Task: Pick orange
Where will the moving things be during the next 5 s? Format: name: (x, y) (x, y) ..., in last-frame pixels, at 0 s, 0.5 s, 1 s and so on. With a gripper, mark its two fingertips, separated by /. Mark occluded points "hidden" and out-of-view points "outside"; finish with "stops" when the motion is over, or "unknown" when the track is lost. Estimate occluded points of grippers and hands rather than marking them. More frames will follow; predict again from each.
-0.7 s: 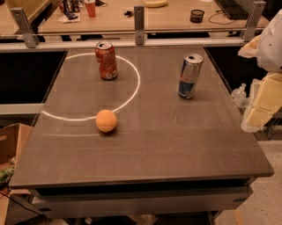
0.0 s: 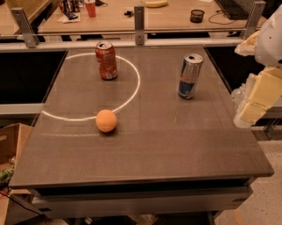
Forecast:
robot gripper: (240, 123)/(237, 50) (216, 128)/(223, 54) (193, 132)/(209, 58) (160, 143)/(183, 74) (128, 154)/(156, 89) (123, 153)/(156, 91) (118, 153)/(155, 94) (112, 151)/(151, 97) (107, 151)/(143, 97) (102, 150)/(135, 97) (97, 147)/(128, 95)

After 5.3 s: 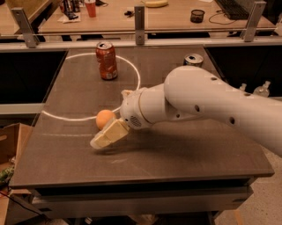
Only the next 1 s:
orange: (106, 120) (107, 117) (108, 113)
robot gripper: (94, 145)/(124, 93) (95, 133)/(114, 98) (95, 121)/(105, 103)

